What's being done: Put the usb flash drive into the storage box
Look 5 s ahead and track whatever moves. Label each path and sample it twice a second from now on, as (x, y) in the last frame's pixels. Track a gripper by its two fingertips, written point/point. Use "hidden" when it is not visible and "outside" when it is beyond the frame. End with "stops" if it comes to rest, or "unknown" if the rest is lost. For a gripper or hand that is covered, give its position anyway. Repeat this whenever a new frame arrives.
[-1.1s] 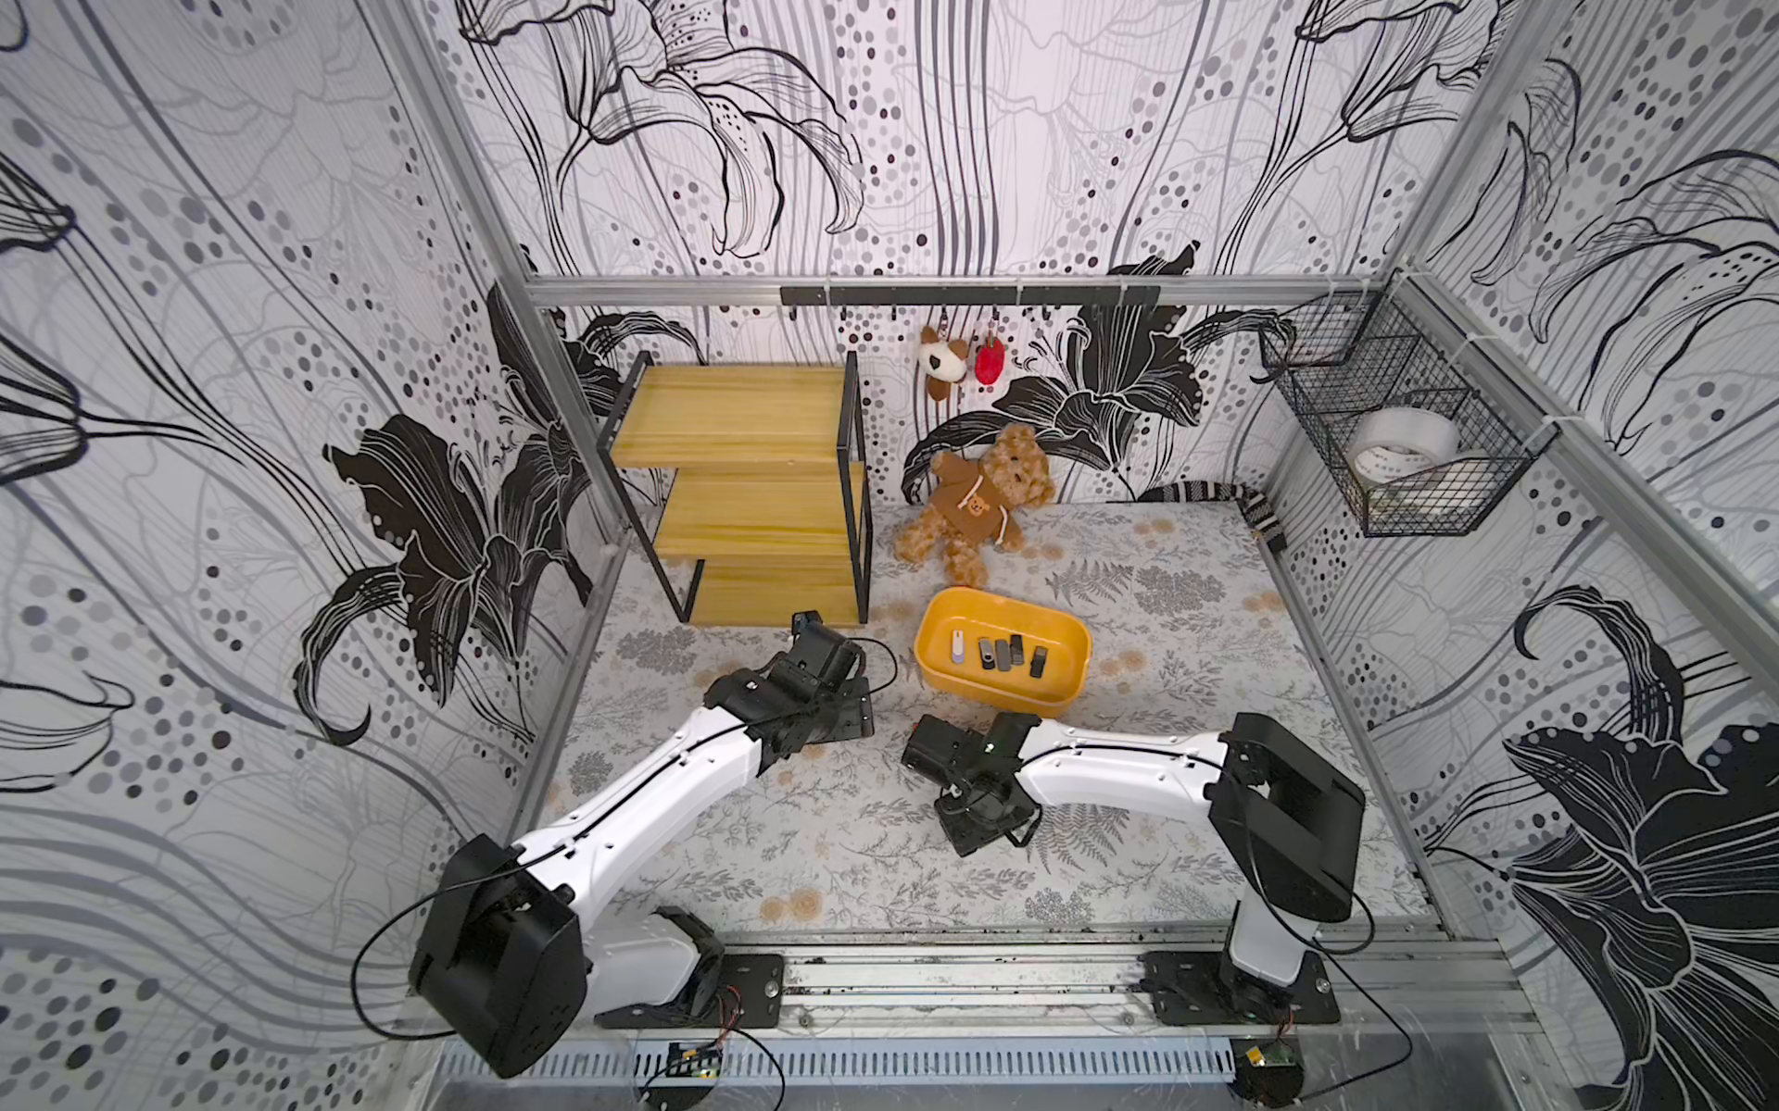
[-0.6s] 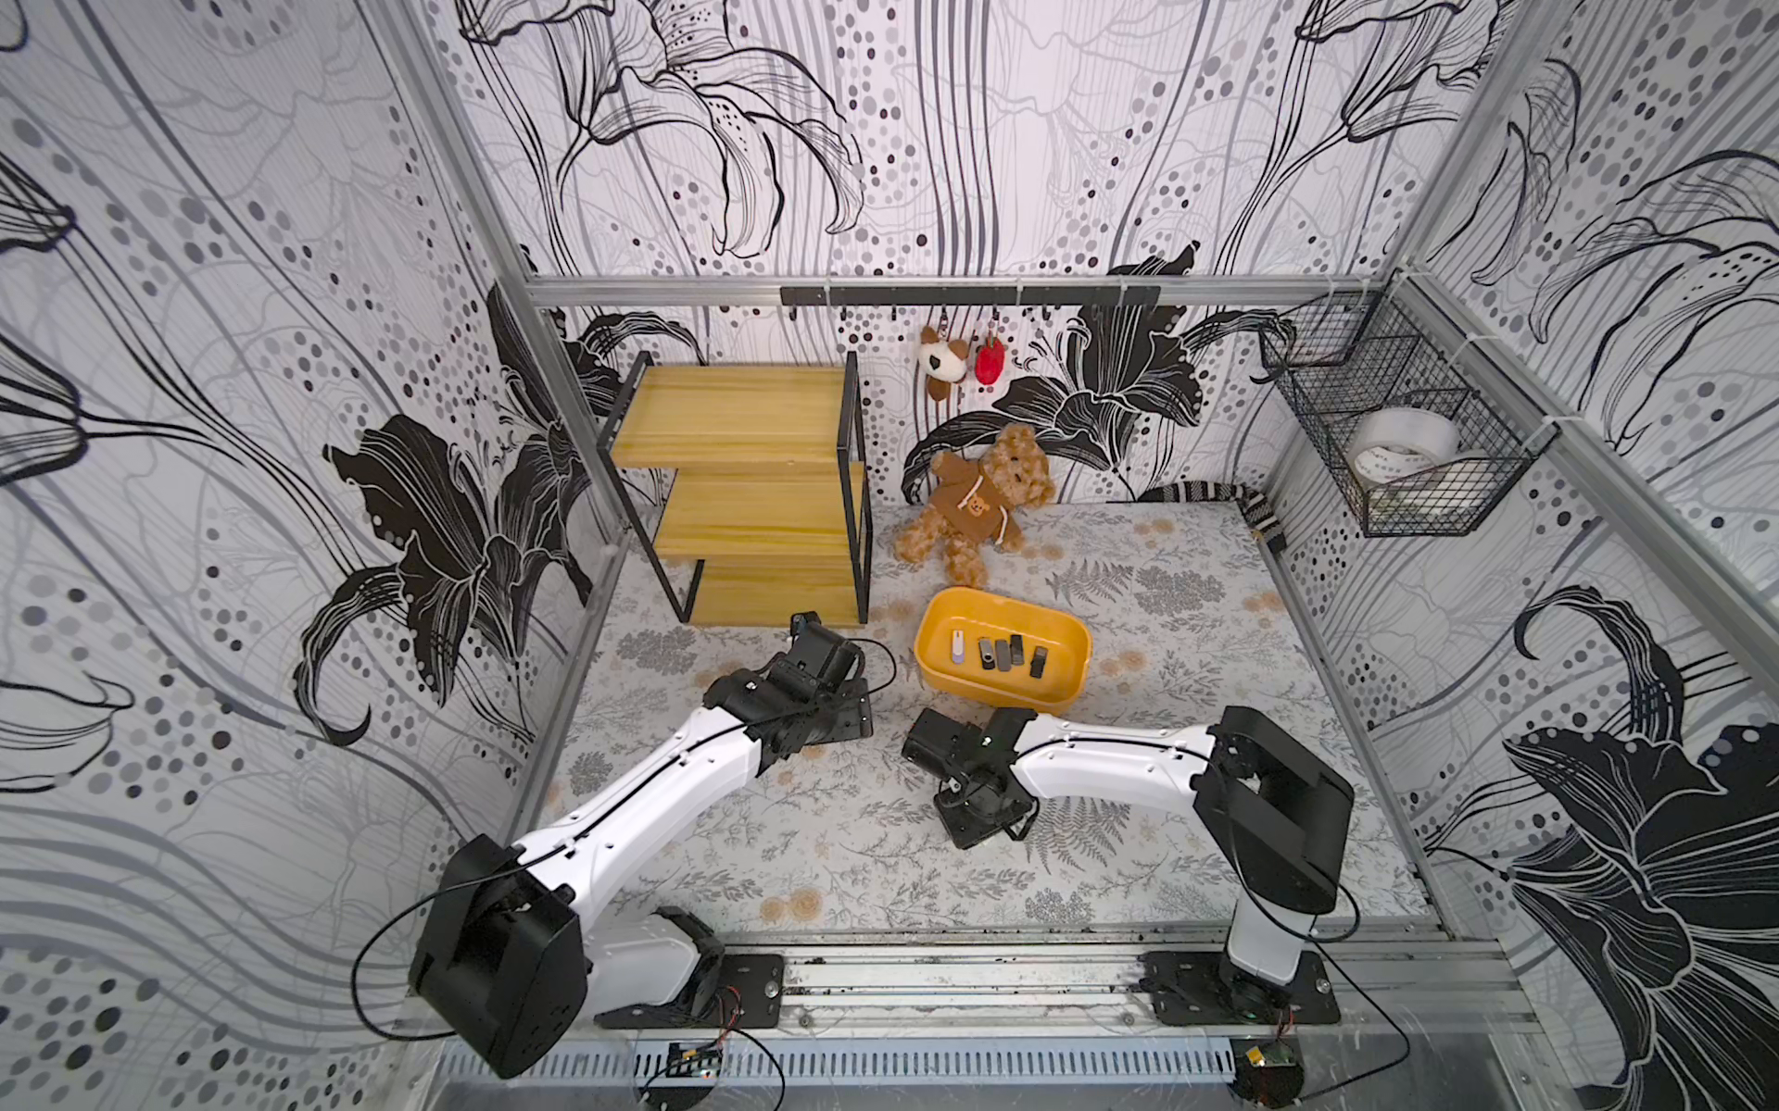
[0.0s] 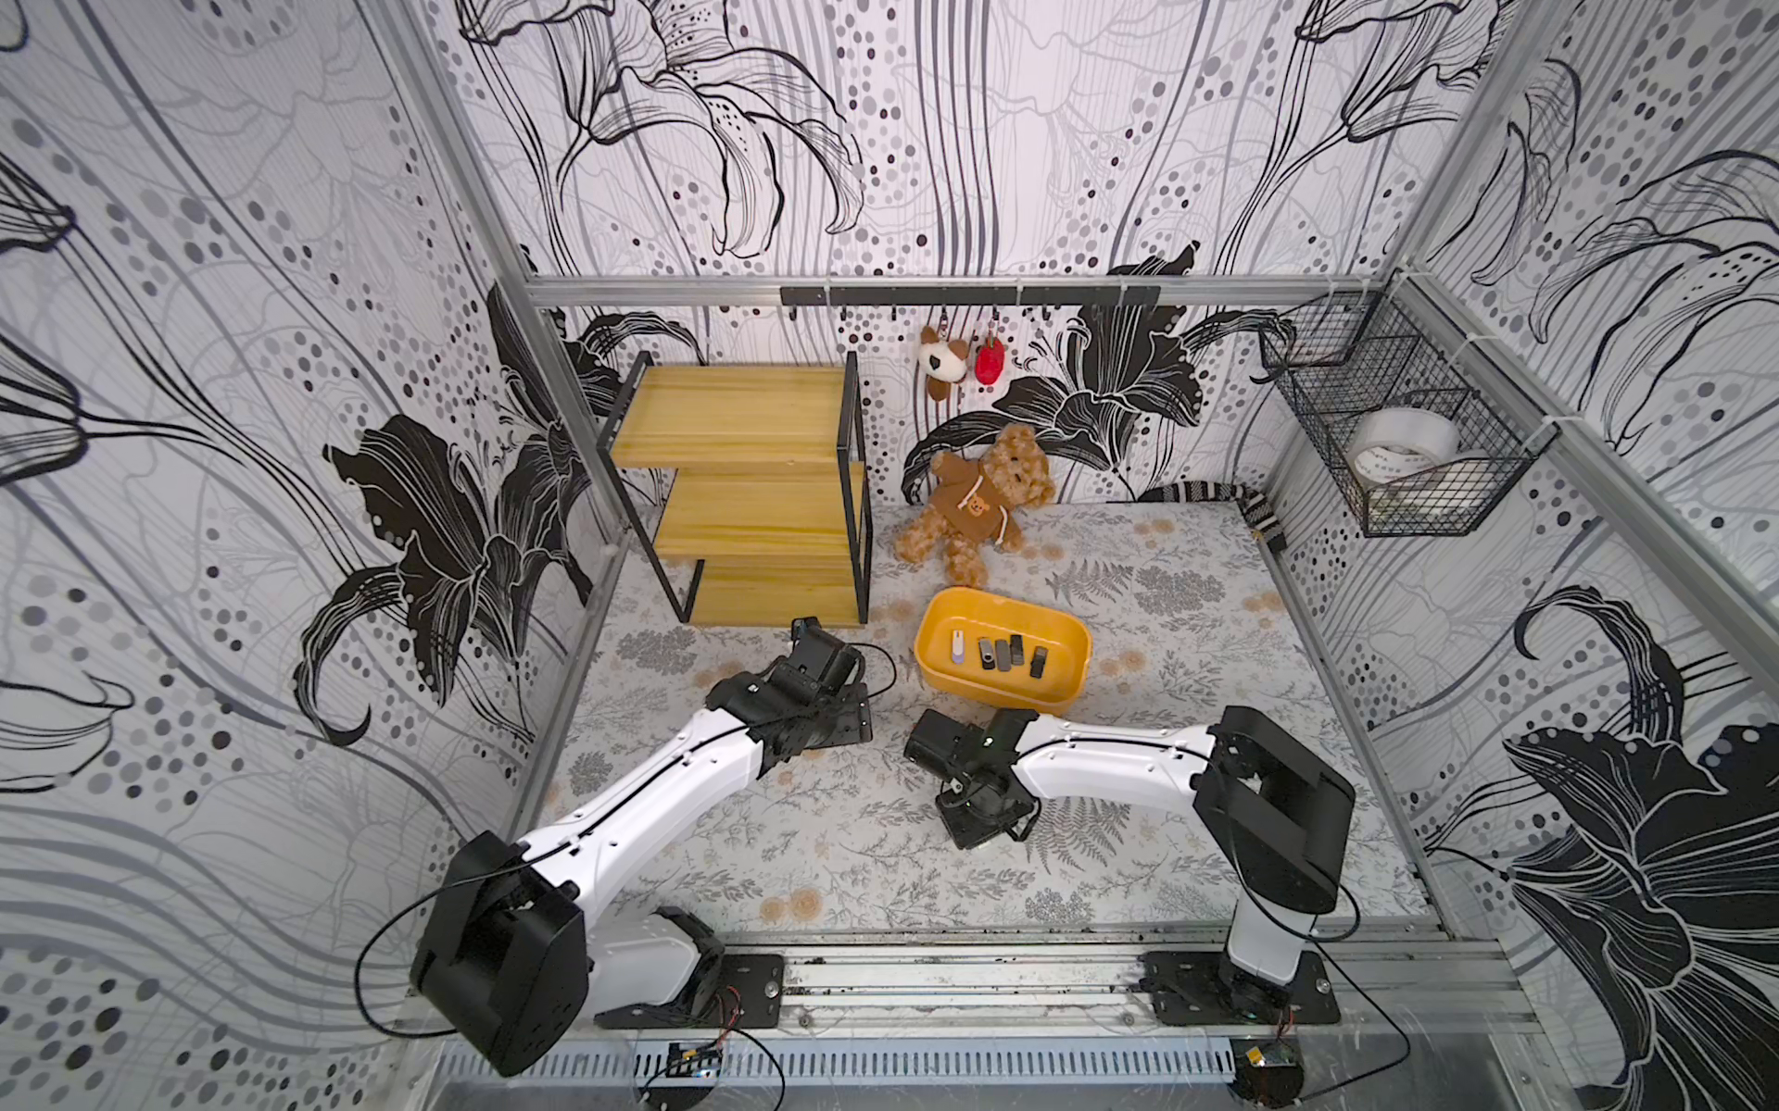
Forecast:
robot's left gripper: (806, 721)/(862, 715) (852, 742)/(904, 752) (907, 718)/(952, 742) (915, 713)/(951, 747) (909, 710)/(940, 745) (920, 720)/(938, 741) (924, 729)/(933, 738) (929, 730)/(937, 736) (928, 691)/(937, 696) (930, 648)/(940, 654) (930, 652)/(940, 657)
robot's right gripper: (966, 827)/(976, 822) (1028, 724)/(1039, 724) (1049, 716)/(1060, 716) (1060, 713)/(1071, 714) (1063, 714)/(1075, 715) (1066, 714)/(1078, 715) (1070, 720)/(1081, 721) (1068, 683)/(1079, 684) (1039, 652)/(1050, 652) (1050, 655)/(1060, 654) (1057, 668)/(1067, 667)

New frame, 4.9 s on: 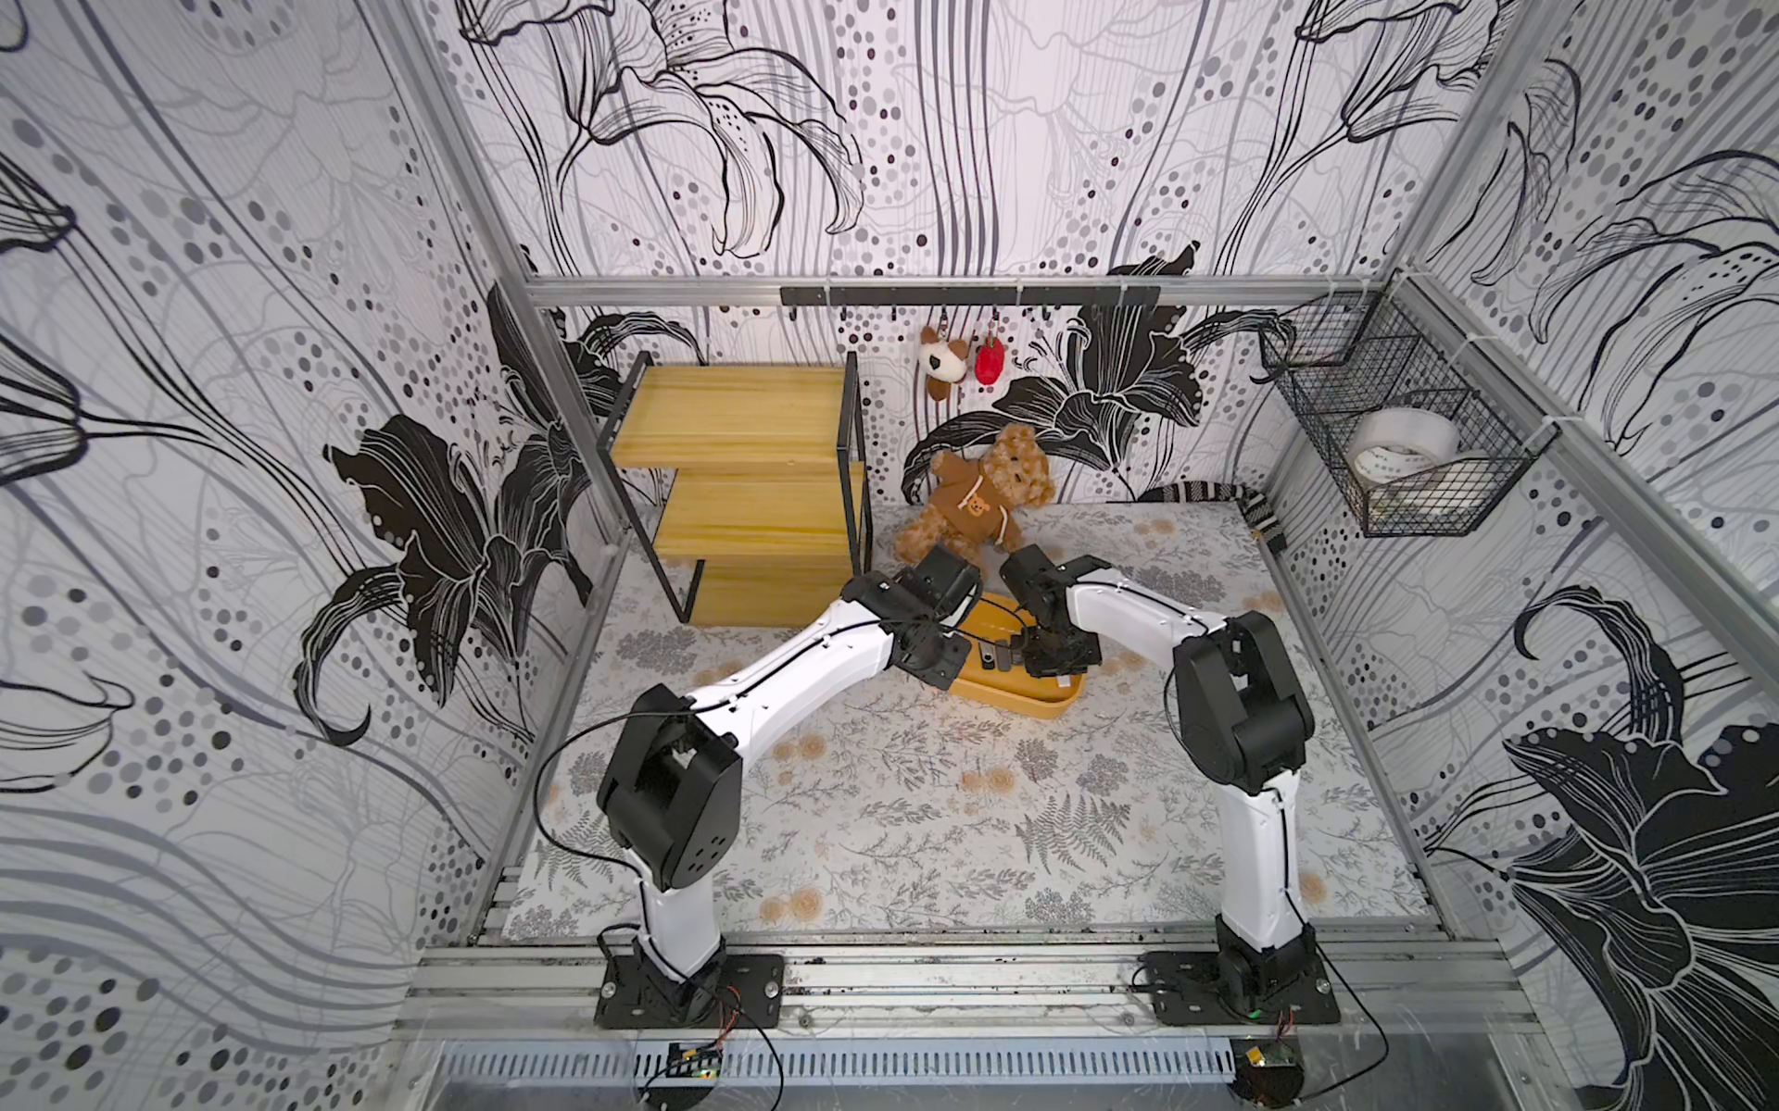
robot's left gripper: (928, 655)/(937, 661) (945, 639)/(954, 644) (949, 635)/(959, 640) (946, 633)/(956, 637) (935, 644)/(944, 648) (932, 646)/(941, 650) (926, 650)/(943, 658) (938, 614)/(965, 624) (843, 570)/(916, 574) (706, 663)/(781, 650) (687, 687)/(756, 673)
robot's right gripper: (1057, 664)/(1067, 663) (1049, 664)/(1076, 661) (1056, 611)/(1090, 611) (1114, 641)/(1150, 646) (1120, 640)/(1157, 646) (1124, 639)/(1161, 646) (1126, 648)/(1163, 654) (1129, 645)/(1167, 651) (1136, 647)/(1198, 660) (1173, 666)/(1246, 679) (1170, 666)/(1242, 678)

